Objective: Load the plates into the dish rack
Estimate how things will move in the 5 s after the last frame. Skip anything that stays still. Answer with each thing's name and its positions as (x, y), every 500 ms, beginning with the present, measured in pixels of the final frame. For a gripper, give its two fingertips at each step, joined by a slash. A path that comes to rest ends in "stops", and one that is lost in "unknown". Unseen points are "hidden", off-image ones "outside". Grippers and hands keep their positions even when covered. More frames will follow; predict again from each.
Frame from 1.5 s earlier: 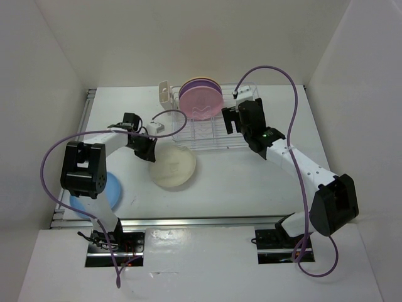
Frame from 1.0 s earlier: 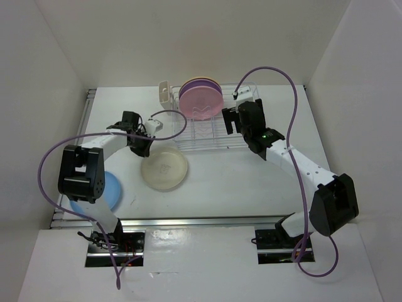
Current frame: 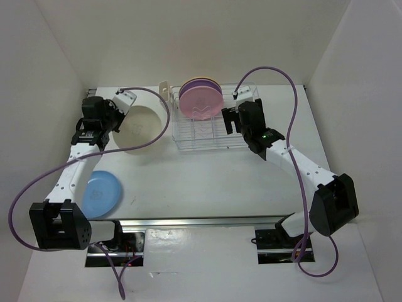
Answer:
cream plate: (138, 130) (169, 108) (201, 86) (202, 91) (202, 98) (202, 105) (203, 112) (203, 113) (181, 96) (142, 138) (128, 151)
robot's left gripper: (119, 114)/(119, 114) (146, 68)/(146, 68) (192, 69)/(192, 69) (193, 74)/(193, 74) (193, 80)/(193, 80) (195, 87)/(195, 87) (192, 95)/(194, 99) (179, 89)/(188, 104) (131, 95)/(148, 105) (134, 104)/(150, 113) (110, 113)/(128, 117)
robot's right gripper: (231, 121)/(252, 115) (231, 121)/(252, 115) (233, 121)/(254, 115) (232, 124)/(253, 118) (233, 125)/(253, 119) (232, 126)/(253, 120) (233, 127)/(253, 120) (233, 128)/(253, 121) (237, 128)/(258, 122) (237, 126)/(258, 121) (238, 125)/(259, 119)

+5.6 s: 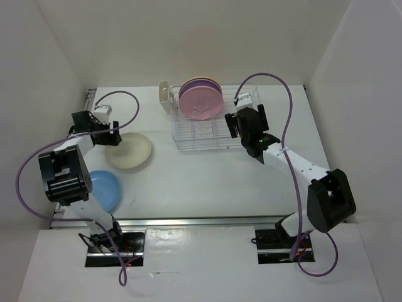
cream plate: (128, 150) (131, 149) (133, 137) (140, 111) (169, 84) (188, 84) (201, 95) (201, 95) (202, 91) (202, 96) (203, 104)
robot's left gripper: (105, 137)/(120, 139) (108, 142)/(121, 143) (118, 140)/(118, 140) (110, 91)/(110, 91) (163, 69)/(163, 69) (173, 65)/(173, 65) (183, 76)/(183, 76) (193, 84)/(193, 84) (194, 75)/(194, 75) (196, 82)/(196, 82) (193, 92)/(195, 96)
robot's right gripper: (238, 125)/(259, 119) (238, 126)/(258, 120) (237, 127)/(258, 121) (236, 128)/(256, 121) (235, 128)/(255, 122) (234, 130)/(255, 124) (234, 131)/(254, 125) (234, 131)/(254, 125) (233, 132)/(254, 126) stops

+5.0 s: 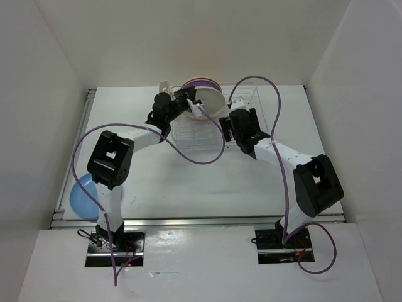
blue plate: (96, 194) (96, 194) (96, 194) (96, 194) (96, 194) (96, 194) (96, 194) (95, 194) (106, 173) (129, 140) (144, 132)
robot's left gripper: (194, 86)/(195, 88) (188, 89)/(196, 106) (182, 96)/(191, 113) (144, 89)/(162, 100) (117, 167)/(136, 154) (105, 192)/(121, 180) (115, 182)/(122, 178) (109, 180)/(113, 178) (116, 170)/(116, 170) (161, 125)/(161, 125) (147, 132)/(163, 131)

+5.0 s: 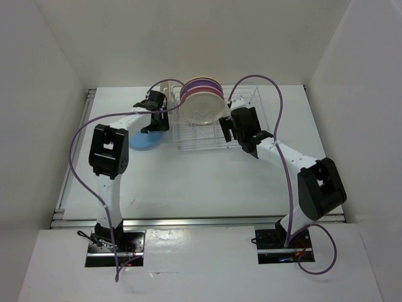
blue plate: (144, 132) (142, 131) (142, 131) (142, 131) (140, 121) (134, 98) (154, 79) (185, 92) (195, 94) (200, 104) (202, 109)
robot's left gripper: (148, 132)/(164, 130) (141, 114)/(161, 112) (106, 121)/(123, 115) (119, 130)/(131, 125) (124, 129)/(124, 129) (115, 104)/(115, 104) (162, 72)/(162, 72) (164, 79)/(164, 79) (175, 85)/(175, 85) (183, 96)/(183, 96) (184, 94)/(195, 106)

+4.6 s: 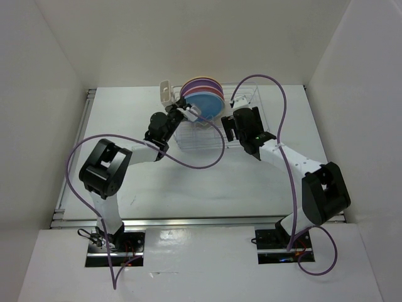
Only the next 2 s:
robot's left gripper: (184, 96)/(184, 96) (183, 94)/(196, 107) (173, 87)/(190, 101) (135, 99)/(155, 103) (124, 63)/(147, 67)
robot's right gripper: (232, 130)/(253, 124) (232, 131)/(252, 125) (232, 132)/(252, 125) (236, 125)/(256, 119) (268, 42)/(301, 44)

